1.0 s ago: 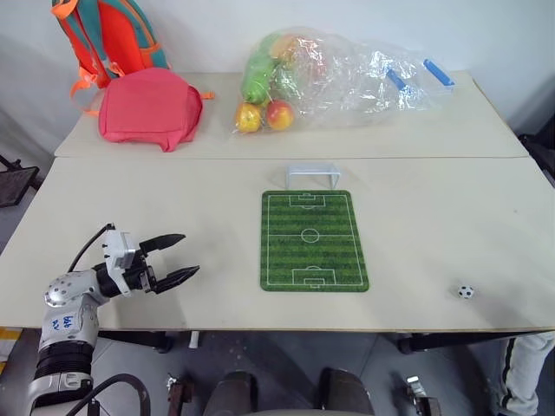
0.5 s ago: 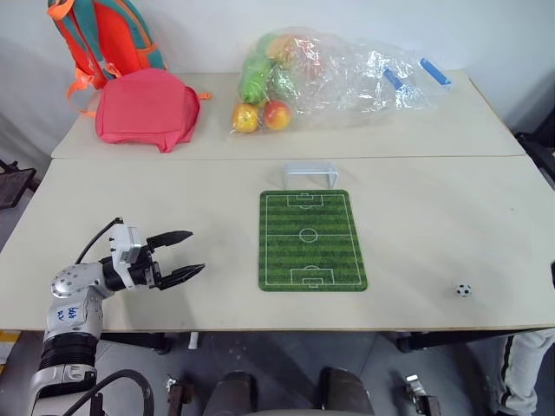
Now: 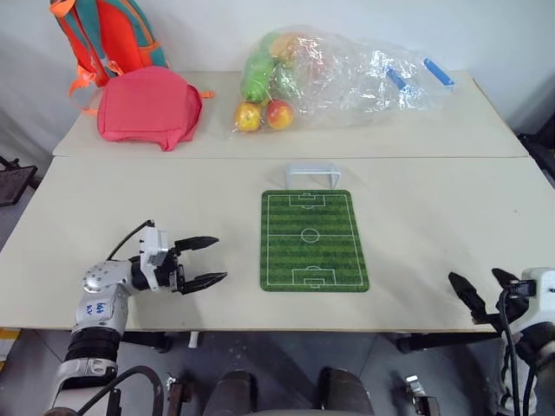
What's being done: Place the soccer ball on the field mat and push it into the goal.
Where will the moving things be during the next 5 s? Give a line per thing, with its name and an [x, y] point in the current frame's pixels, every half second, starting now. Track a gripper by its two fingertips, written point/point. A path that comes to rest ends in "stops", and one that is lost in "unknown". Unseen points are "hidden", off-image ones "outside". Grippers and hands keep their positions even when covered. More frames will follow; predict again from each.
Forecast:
small black-and-white soccer ball: hidden [444, 270] [417, 244] [340, 257] [313, 273] [307, 274] [306, 274] [309, 268] [311, 246] [311, 195] [311, 167]
left gripper: [219, 239]/[227, 274] [226, 237]/[233, 272] [231, 234]/[238, 271] [232, 244]/[237, 282] [224, 253]/[228, 292] [223, 248]/[230, 287] [226, 241]/[233, 279] [227, 238]/[235, 275] [225, 235]/[234, 272] [221, 226]/[231, 263] [213, 211]/[225, 246]
right gripper: [449, 273]/[493, 269] [429, 264]/[458, 257] [405, 248]/[419, 236] [334, 265]/[337, 249] [310, 282]/[308, 266] [306, 283]/[302, 262] [306, 285]/[302, 256] [304, 287]/[302, 267] [309, 262]/[310, 258] [333, 192]/[334, 188] [374, 196]/[377, 188]

